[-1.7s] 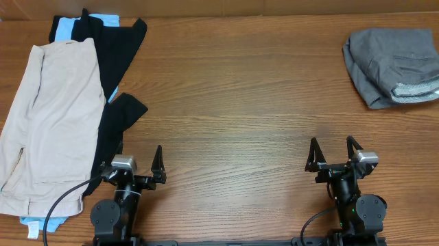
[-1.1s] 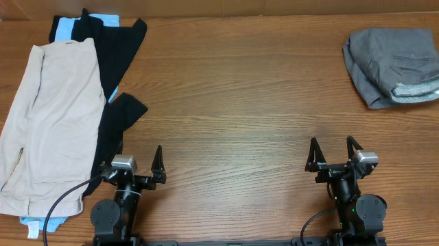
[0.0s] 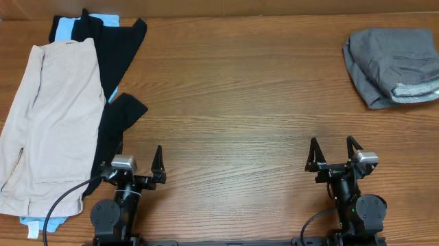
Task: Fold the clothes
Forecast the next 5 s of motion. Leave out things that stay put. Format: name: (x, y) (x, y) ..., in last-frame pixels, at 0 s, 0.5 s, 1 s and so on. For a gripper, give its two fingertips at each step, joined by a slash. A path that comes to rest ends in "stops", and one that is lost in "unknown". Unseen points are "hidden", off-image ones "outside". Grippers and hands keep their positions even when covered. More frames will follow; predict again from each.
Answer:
robot's left gripper: (123, 144)/(158, 146) (123, 144)/(158, 146) (123, 144)/(158, 146) (123, 144)/(158, 146) (123, 144)/(158, 146) (123, 144)/(158, 146) (123, 144)/(159, 146) (126, 143)/(162, 147) (124, 131)/(160, 135) (118, 104)/(156, 105) (114, 94)/(151, 95)
robot's right gripper: (314, 139)/(347, 137) (314, 139)/(347, 137) (314, 139)/(347, 137) (314, 139)/(347, 137) (314, 139)/(347, 137) (314, 139)/(347, 137) (314, 138)/(348, 137) (315, 137)/(350, 134) (319, 136)/(355, 132) (319, 116)/(356, 116) (296, 95)/(327, 99)

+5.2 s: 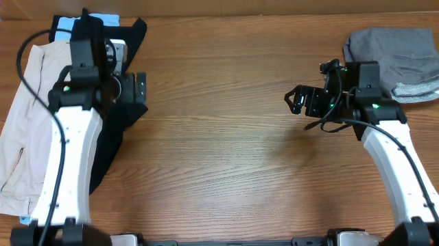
beige shorts: (54, 131) (54, 131) (54, 131) (54, 131) (54, 131) (54, 131) (54, 131) (54, 131) (52, 131) (54, 128) (81, 119)
light blue shirt: (66, 122) (66, 122) (66, 122) (66, 122) (66, 122) (66, 122) (66, 122) (66, 122) (66, 121) (70, 119) (80, 117)
robot's left gripper: (102, 83)/(140, 84) (89, 99)/(119, 98) (92, 110)/(114, 109) (95, 99)/(108, 97) (95, 102)/(111, 100) (99, 106)/(105, 105) (91, 91)/(103, 89) (103, 100)/(108, 99) (103, 99)/(103, 99) (88, 66)/(88, 66) (89, 57)/(110, 55)

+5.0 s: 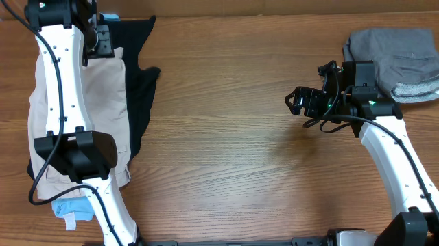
beige shorts: (81, 119) (82, 116) (82, 116) (82, 116) (82, 116) (82, 116) (89, 113) (129, 99) (212, 105) (264, 120) (266, 120)
robot's left gripper: (89, 57)/(110, 55) (84, 62)/(113, 57) (75, 128)/(115, 115) (67, 158)/(98, 139) (39, 172)/(69, 149) (44, 181)/(69, 166) (56, 158)/(57, 158) (120, 84)/(121, 84) (277, 89)/(279, 91) (285, 94)/(308, 117) (211, 63)/(242, 74)
robot's right gripper: (286, 100)/(313, 105) (289, 109)/(318, 114) (300, 122)/(332, 129) (297, 121)/(328, 129) (294, 120)/(325, 129) (294, 119)/(325, 128) (294, 117)/(325, 125) (297, 113)/(327, 123) (335, 94)/(365, 112) (354, 89)/(382, 109) (351, 94)/(381, 111)

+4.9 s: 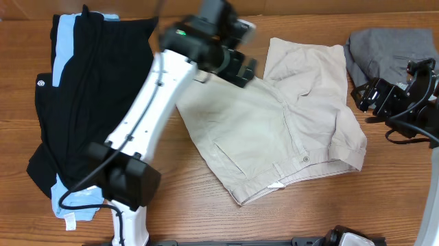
beige shorts: (266, 120) (266, 120) (266, 120) (266, 120) (266, 120) (266, 120) (266, 120) (266, 120) (265, 115) (259, 91) (258, 76)
robot's left gripper: (222, 63)/(252, 75) (207, 92)/(235, 99) (187, 109)/(215, 114) (150, 112)/(179, 115) (151, 96)/(178, 97) (162, 80)/(187, 84) (179, 76)/(182, 77) (179, 73)/(179, 73) (179, 75)/(179, 75) (169, 56)/(169, 56) outside
robot's right gripper: (352, 93)/(382, 111) (342, 94)/(372, 110) (337, 95)/(368, 109) (334, 96)/(363, 111) (308, 112)/(333, 121) (274, 136)/(304, 141) (266, 151)/(290, 155) (231, 192)/(256, 189) (237, 199)/(252, 197) (265, 176)/(265, 176) (362, 90)/(363, 91)

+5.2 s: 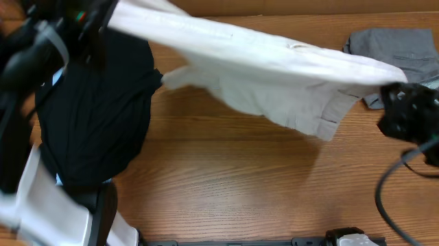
beige shorts: (259, 72) (237, 113) (237, 83) (240, 51) (251, 79) (237, 108) (241, 96) (246, 92) stops
robot's left gripper: outside (85, 27)/(85, 27) (119, 0)/(120, 0) outside (66, 18)/(67, 18) (110, 15)/(110, 15) (160, 21)/(160, 21) (181, 22)/(203, 26) (147, 13)/(177, 10) (110, 15)/(155, 17) (133, 71)/(171, 68)
robot's right gripper: (386, 88)/(387, 88) (383, 91)/(384, 91) (345, 44)/(346, 44) (362, 18)/(363, 19) (416, 77)/(417, 77) (357, 65)/(357, 65) (322, 47)/(322, 48) (310, 25)/(333, 31) (320, 16)/(352, 28) (361, 45)/(405, 62) (353, 93)/(395, 112)

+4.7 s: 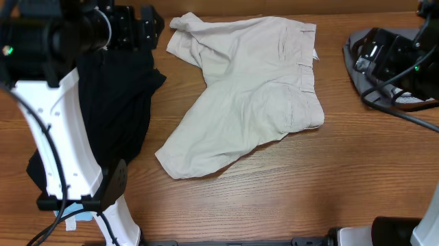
beige shorts: (247, 91) (247, 91) (247, 91) (247, 91) (244, 85) (240, 78) (239, 81) stops
robot's left gripper: (119, 24)/(161, 24) (132, 95)/(170, 93) (153, 142)/(184, 138) (156, 149)/(182, 146) (168, 124)/(168, 124) (165, 64)/(171, 63) (136, 112)/(169, 106) (157, 150)/(181, 147) (156, 137)/(180, 134) (155, 112)/(181, 110) (164, 121)/(174, 120)
robot's right gripper: (353, 50)/(396, 67) (347, 106)/(387, 125) (308, 116)/(337, 134) (304, 112)/(331, 130) (305, 115)/(331, 132) (305, 113)/(330, 130) (301, 121)/(327, 138) (301, 120)/(326, 137) (301, 119)/(326, 135) stops

